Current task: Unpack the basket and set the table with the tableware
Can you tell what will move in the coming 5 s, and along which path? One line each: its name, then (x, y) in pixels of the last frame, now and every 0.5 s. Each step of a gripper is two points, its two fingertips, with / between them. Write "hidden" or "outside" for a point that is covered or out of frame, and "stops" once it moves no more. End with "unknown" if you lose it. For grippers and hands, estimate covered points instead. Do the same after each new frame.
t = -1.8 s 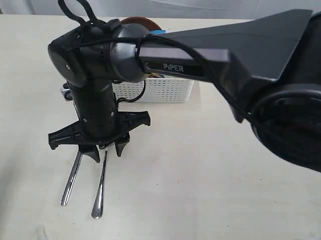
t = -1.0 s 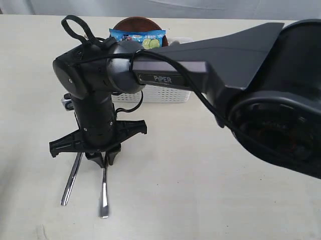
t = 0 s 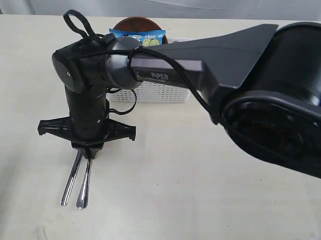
steel cup: hidden hidden hidden hidden hidden (121, 71) (121, 71) (123, 69) (155, 65) (192, 59) (208, 47)
white plastic basket: (148, 73) (148, 73) (148, 73) (148, 73) (148, 73) (148, 73) (148, 73) (147, 72) (163, 71) (186, 70) (200, 70)
wooden chopstick: hidden hidden hidden hidden (127, 60) (127, 60) (127, 60) (128, 58) (143, 58) (167, 63) (194, 72)
wooden chopstick: hidden hidden hidden hidden (125, 58) (125, 58) (125, 58) (126, 55) (142, 55) (168, 61) (191, 71)
blue chip bag: (138, 53) (138, 53) (138, 53) (138, 53) (138, 53) (138, 53) (138, 53) (137, 52) (148, 54) (167, 57) (183, 60)
brown round plate: (138, 43) (138, 43) (138, 43) (138, 43) (138, 43) (138, 43) (138, 43) (138, 43) (149, 42) (167, 44) (183, 49)
pale ceramic bowl: (178, 60) (178, 60) (178, 60) (178, 60) (178, 60) (178, 60) (178, 60) (177, 60) (192, 58) (211, 54) (221, 52)
robot's right gripper: (88, 155)/(91, 155) (88, 155)/(90, 155) (88, 155)/(90, 155) (76, 155)/(102, 154) (92, 91)/(119, 93) (128, 62)/(151, 65) (126, 70)/(148, 72) (133, 66)/(135, 66) (181, 62)/(182, 61) (215, 57)/(216, 57) (244, 36)/(245, 36)

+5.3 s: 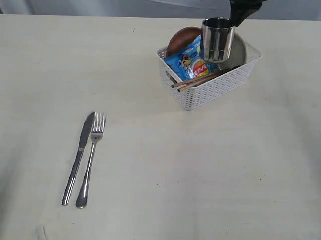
steel cup: (217, 41) (115, 62) (118, 72) (120, 75) stops
robot's right gripper: (232, 24)/(233, 24) (129, 43)/(130, 43) (128, 55)/(130, 55) (136, 25)/(158, 20) (197, 82)/(208, 64) (183, 106)/(187, 83) (179, 99)/(183, 75) (176, 103)/(180, 79) (174, 89)/(175, 81) (174, 66)/(175, 61) (179, 39)/(179, 35)

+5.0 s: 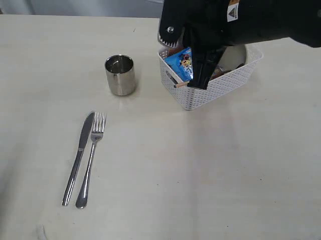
wooden chopstick: hidden hidden (318, 71) (308, 130) (292, 145) (287, 142) (283, 145) stops
robot's right gripper: (179, 39)/(179, 35) (201, 8)/(203, 2) (291, 40)/(294, 36) (291, 99)/(295, 98) (272, 90)/(276, 89) (269, 96)/(272, 95) (262, 92)/(283, 88) (245, 72)/(264, 59) (177, 99)/(181, 74) (176, 96)/(176, 72) (180, 99)/(179, 76)

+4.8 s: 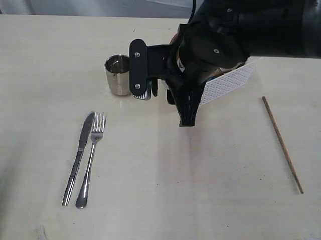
wooden chopstick: (207, 76) hidden hidden hidden (318, 97) (314, 105) (309, 119) (303, 132) (297, 143) (295, 147) (295, 147)
robot's right gripper: (176, 100)/(176, 77) (179, 97)/(178, 85) (177, 82)/(177, 77) (184, 37)/(185, 32) (273, 18)/(277, 14) (308, 89)/(312, 87) (287, 96)/(290, 95) (274, 92)/(277, 91) (271, 97)/(274, 96) (270, 99)/(289, 94) (257, 58)/(276, 56)

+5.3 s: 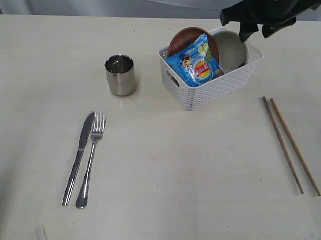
white plastic basket: (210, 70) (210, 70) (211, 70) (213, 71) (219, 70) (218, 70) (217, 71) (216, 72) (216, 72) (217, 72) (220, 75)
blue chip bag: (195, 61) (195, 61) (196, 61) (198, 61) (206, 58) (206, 55) (204, 57) (203, 59) (203, 60) (203, 61) (205, 64)
brown round plate: (193, 52) (193, 52) (194, 52) (196, 53) (203, 54) (203, 63) (202, 65) (202, 66) (202, 67) (202, 67) (205, 69)
pale ceramic bowl: (228, 50) (229, 51) (230, 51) (232, 52) (240, 49) (244, 44) (241, 49) (237, 54) (236, 56) (237, 56) (241, 59)
dark wooden spoon: (227, 73) (227, 73) (228, 73) (230, 74) (236, 71) (237, 68) (234, 71) (232, 74) (232, 74) (232, 75) (233, 78)
robot's right gripper: (241, 39)/(265, 35) (240, 52)/(261, 43) (241, 49)/(246, 47) (247, 46)/(250, 45) (254, 38)/(257, 37) (260, 29)/(263, 28) (247, 46)/(257, 41) (244, 46)/(260, 30) (230, 62)/(232, 43) (245, 73)/(244, 54) (243, 74)/(241, 56)

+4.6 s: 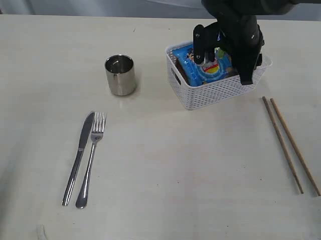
white plastic basket: (218, 73) (221, 75) (223, 77) (223, 77) (223, 77) (226, 79) (226, 79) (226, 79) (225, 78) (222, 78) (222, 77)
blue chip bag: (204, 62) (206, 64) (208, 67) (208, 66) (208, 65) (208, 68) (208, 61) (209, 65) (208, 70) stops
brown round plate: (203, 67) (205, 69) stops
pale ceramic bowl: (238, 57) (241, 59) (244, 61) (244, 61) (244, 61) (247, 61) (247, 61) (247, 61) (245, 62) (242, 63) (241, 63)
dark wooden spoon: (233, 76) (233, 78) (233, 80) (233, 80) (233, 80) (235, 82) (235, 82) (231, 77) (250, 64) (286, 48) (315, 70)
robot's right gripper: (250, 71)/(249, 53) (243, 80)/(240, 62) (245, 74)/(244, 73) (246, 67)/(246, 67) (243, 77)/(241, 62) (244, 88)/(241, 70) (243, 84)/(243, 80) (242, 77)/(242, 73) (240, 80)/(239, 76) (279, 53)/(281, 48) outside

